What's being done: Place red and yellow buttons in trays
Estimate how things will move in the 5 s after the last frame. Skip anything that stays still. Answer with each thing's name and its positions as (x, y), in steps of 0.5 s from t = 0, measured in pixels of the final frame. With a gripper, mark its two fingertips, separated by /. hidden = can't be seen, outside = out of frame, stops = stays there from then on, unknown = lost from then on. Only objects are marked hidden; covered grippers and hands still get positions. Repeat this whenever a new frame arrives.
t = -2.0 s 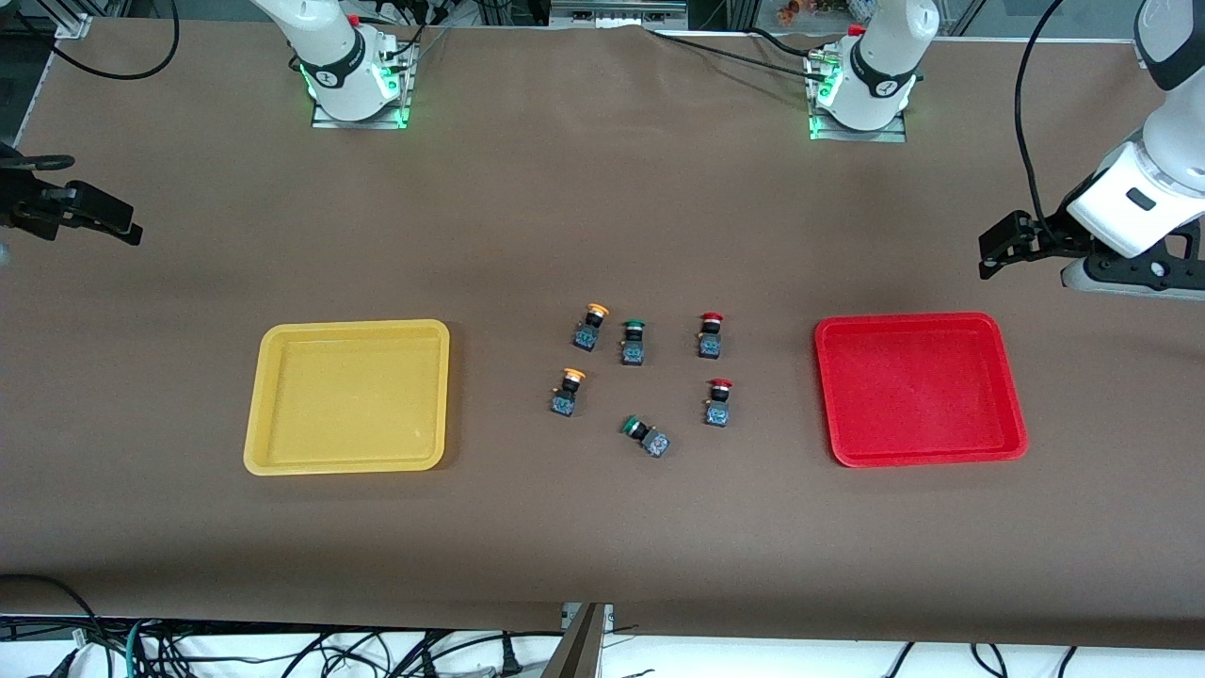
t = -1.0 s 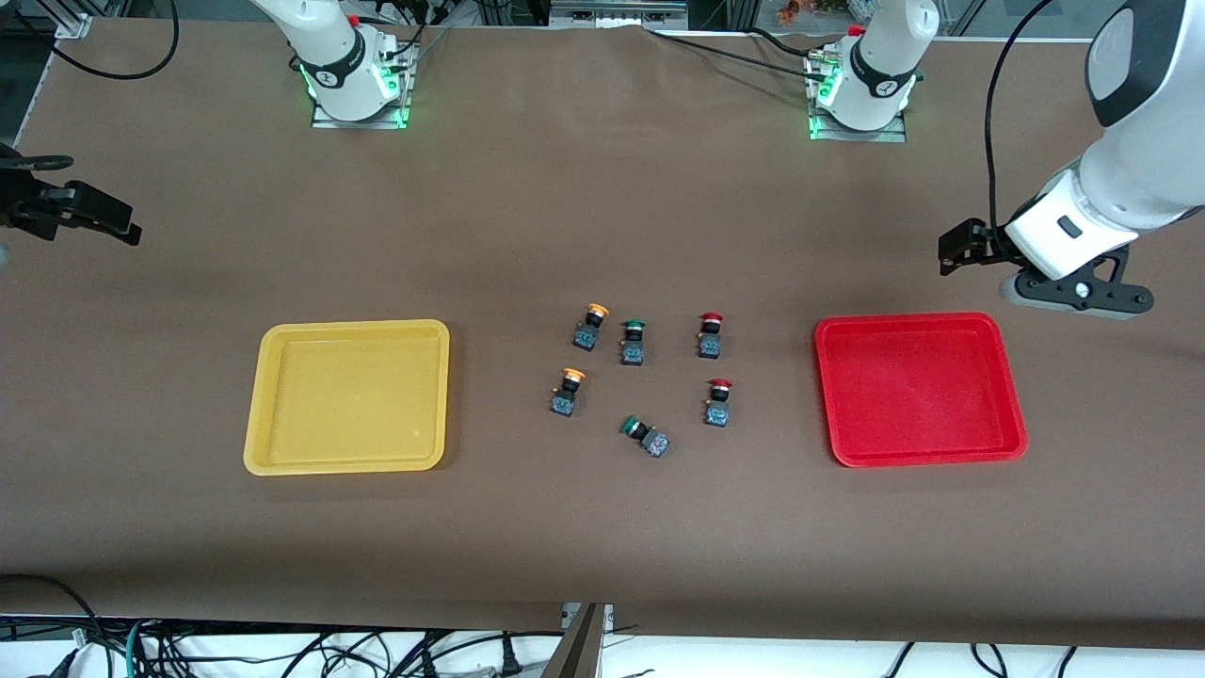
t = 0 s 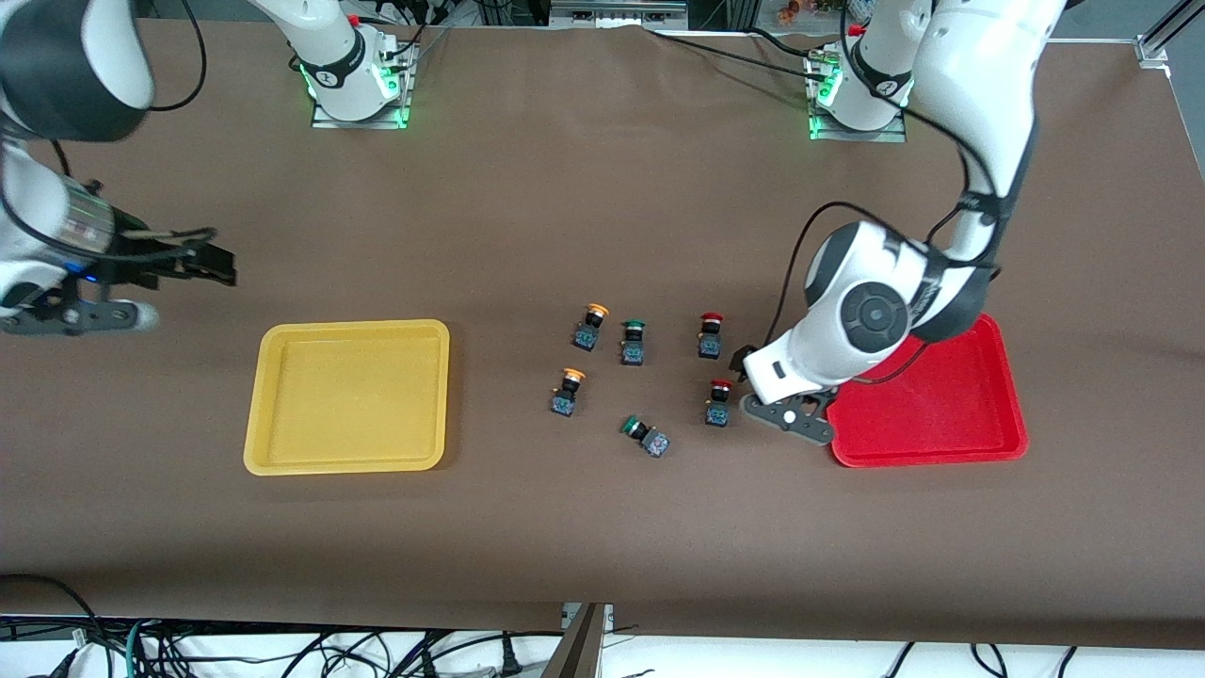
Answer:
red-capped button: (717, 401) hidden hidden hidden hidden hidden hidden hidden hidden (868, 422) (868, 422)
yellow-capped button: (567, 392) (567, 392) (567, 392) (567, 392) (567, 392) (567, 392) hidden (424, 415) (373, 402) (326, 390) hidden
robot's left gripper: (746, 376)/(797, 396) (710, 389)/(758, 410) (703, 394)/(744, 413) (711, 402)/(732, 412) (756, 405)/(779, 414) (856, 410)/(879, 422) (867, 406)/(889, 417) (859, 403)/(889, 419) (818, 389)/(868, 409) (711, 350)/(762, 356) (693, 338)/(741, 344)
robot's right gripper: (159, 283)/(229, 280) (288, 345)/(350, 349) (399, 382)/(451, 396) (487, 376)/(533, 395) (533, 375)/(579, 390) (545, 390)/(583, 401) (530, 405)/(552, 409) (397, 419)/(423, 419) (313, 402)/(337, 402) (295, 397)/(334, 397) (338, 380)/(391, 388)

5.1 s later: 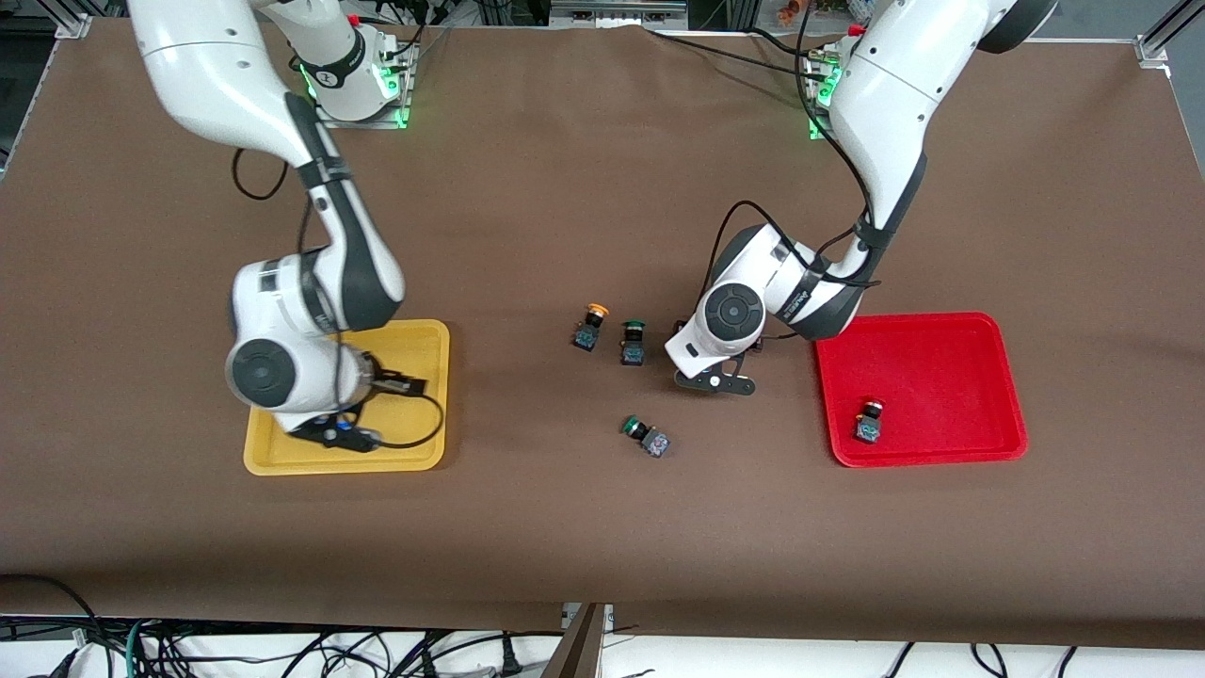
yellow-capped button: (589, 328) (589, 328) (589, 328) (589, 328) (575, 333) (488, 364) (418, 376) (364, 384) stops
robot's left gripper: (690, 338)/(738, 344) (697, 340)/(718, 343) (721, 346)/(743, 348) (829, 371)/(852, 379) (887, 391)/(908, 403) (899, 389)/(925, 405) (886, 383)/(931, 413) (886, 385)/(931, 414) (896, 387)/(947, 418) (947, 323)/(1013, 352) (980, 308)/(1054, 316)
robot's right gripper: (359, 374)/(411, 385) (480, 351)/(527, 372) (545, 333)/(588, 355) (571, 320)/(608, 337) (573, 337)/(593, 345) (455, 372)/(478, 376) (379, 382)/(402, 382) (345, 389)/(375, 388) (291, 377)/(346, 374) (230, 330)/(291, 326) (98, 242)/(175, 241)

